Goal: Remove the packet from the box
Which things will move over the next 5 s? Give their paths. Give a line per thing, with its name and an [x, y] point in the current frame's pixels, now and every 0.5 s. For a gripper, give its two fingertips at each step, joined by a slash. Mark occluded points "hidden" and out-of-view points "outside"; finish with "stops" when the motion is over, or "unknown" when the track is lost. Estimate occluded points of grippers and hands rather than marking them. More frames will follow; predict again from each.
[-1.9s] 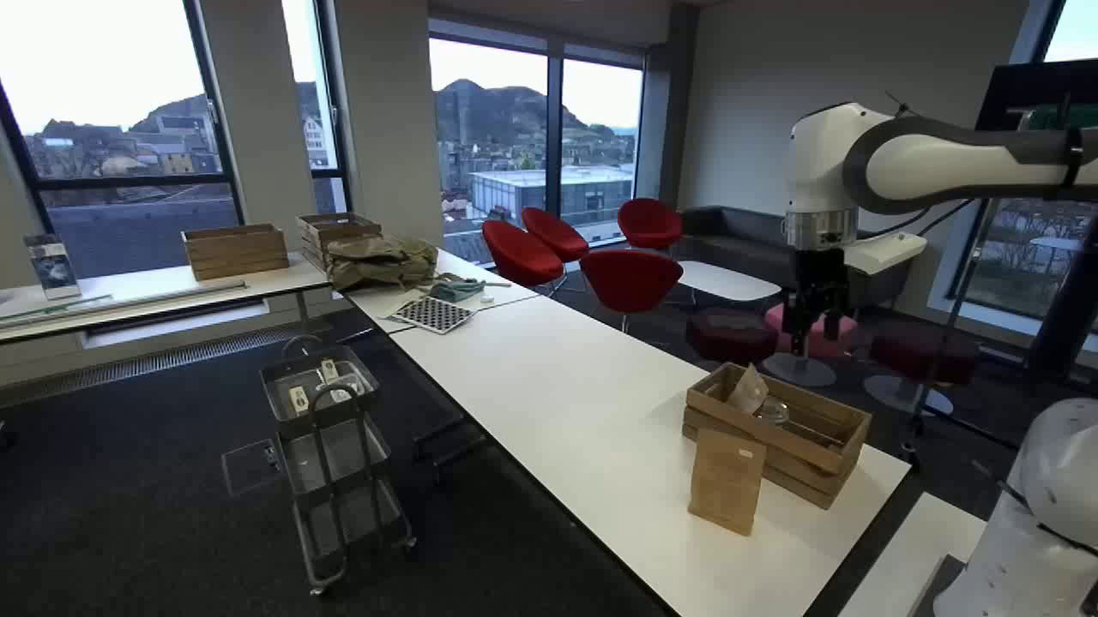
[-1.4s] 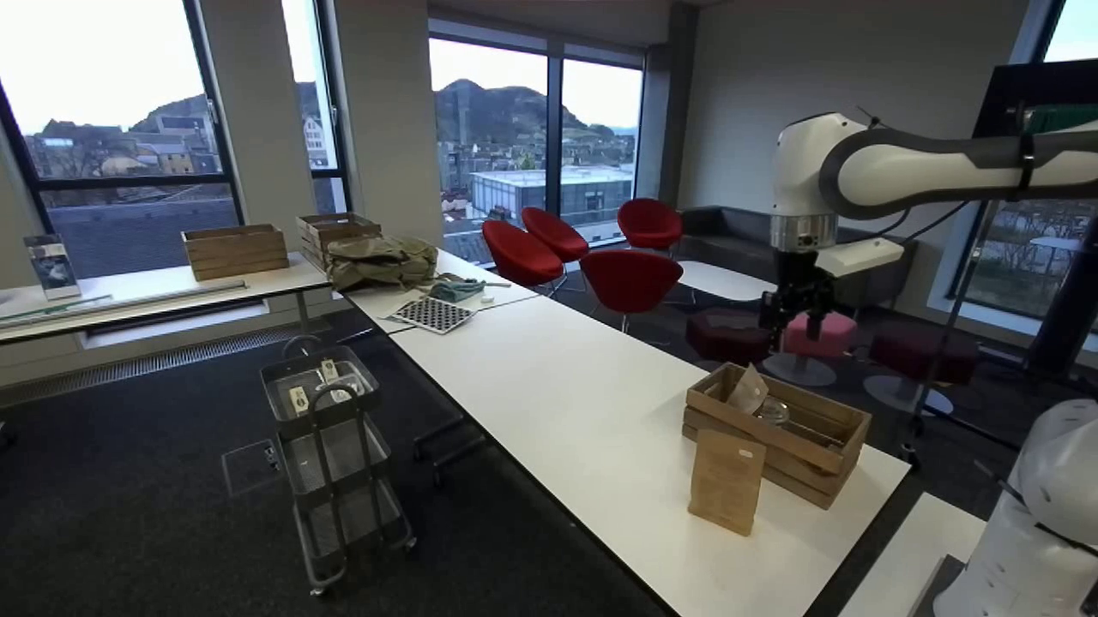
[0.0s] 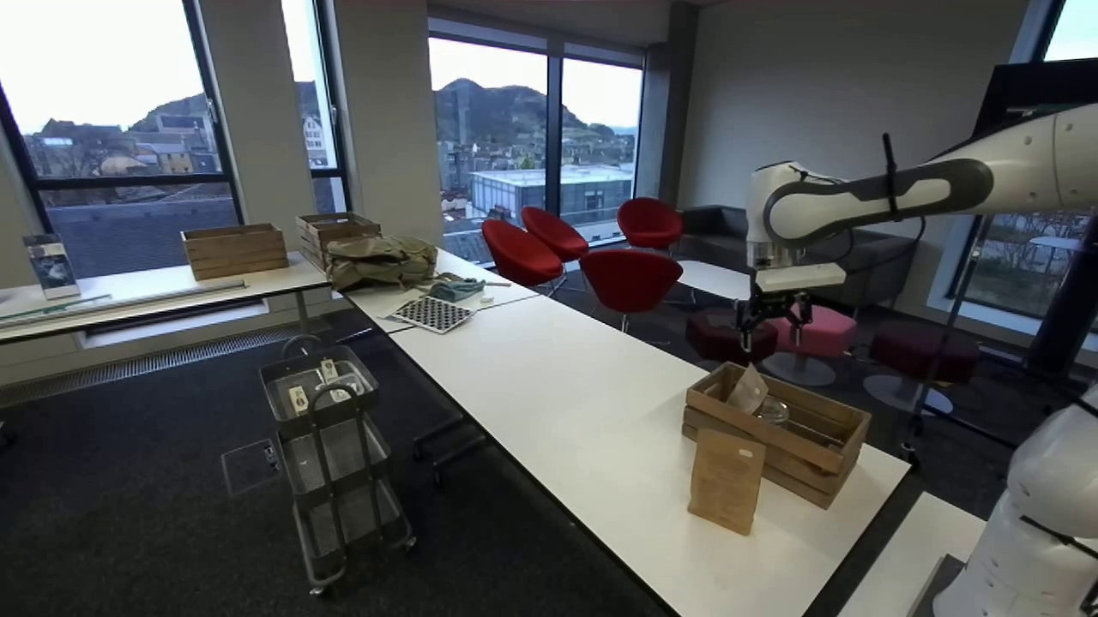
gripper: [793, 345]/[749, 350] [776, 356]/[734, 357] [771, 363]/[730, 363] [780, 367]/[741, 368] [774, 361]/[737, 362] [775, 364]/[738, 364] [771, 364]/[734, 365] [773, 378]/[736, 380] [771, 382]/[738, 380] [758, 383]/[746, 382] [752, 382]/[752, 382]

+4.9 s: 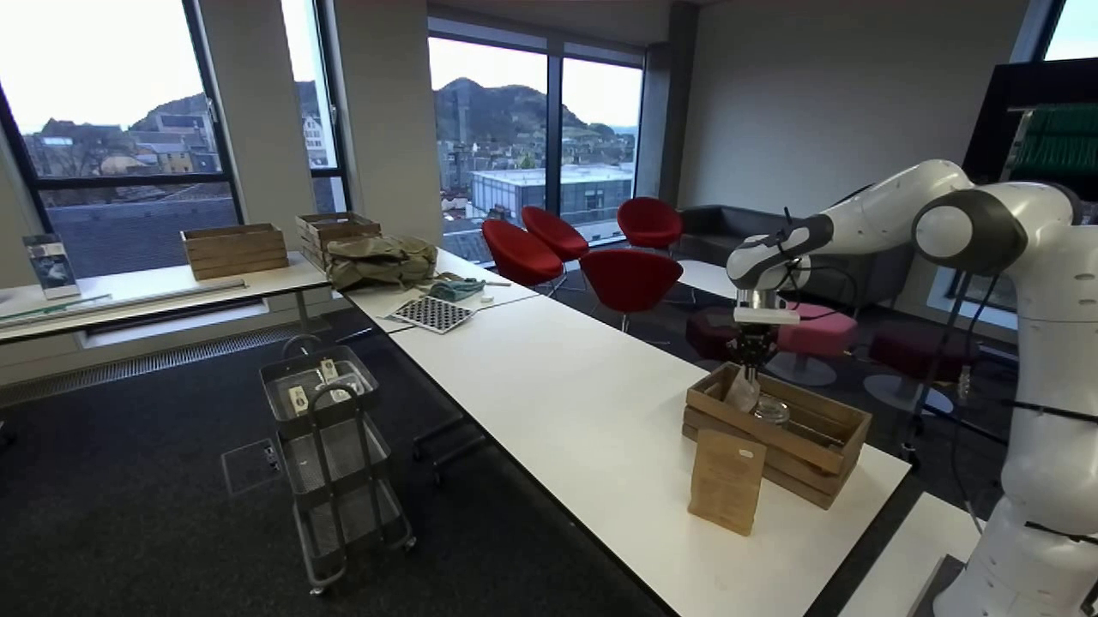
brown paper packet: [739, 405] [741, 393] [747, 372] [731, 360] [720, 370] [710, 384] [704, 396] [697, 407] [689, 419] [686, 427] [674, 427]
gripper: [752, 382]/[752, 382] [754, 373]/[754, 373] [757, 345]/[757, 345] [744, 329]/[744, 329] [731, 329]/[731, 329] [719, 352]/[719, 352] [712, 364]/[712, 364] [705, 375]/[705, 375] [695, 384]/[695, 384] [692, 393]/[692, 393] [681, 395]/[681, 395]

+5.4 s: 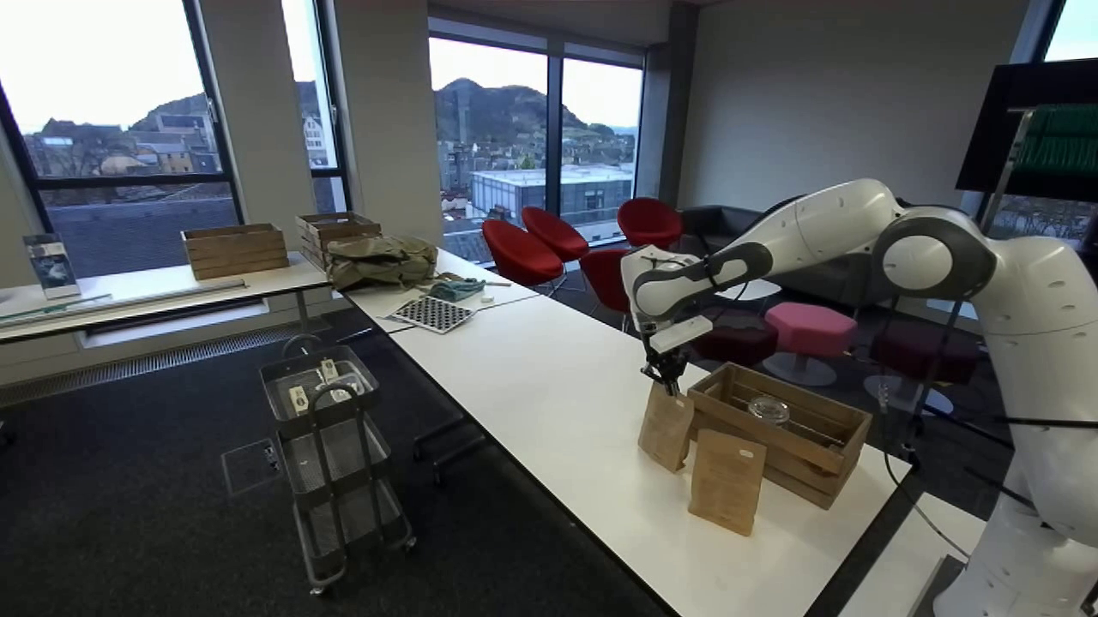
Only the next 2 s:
gripper: [675, 395]/[674, 395] [686, 384]/[670, 391] [719, 332]/[684, 343] [781, 315]/[741, 329] [791, 333]/[758, 350]

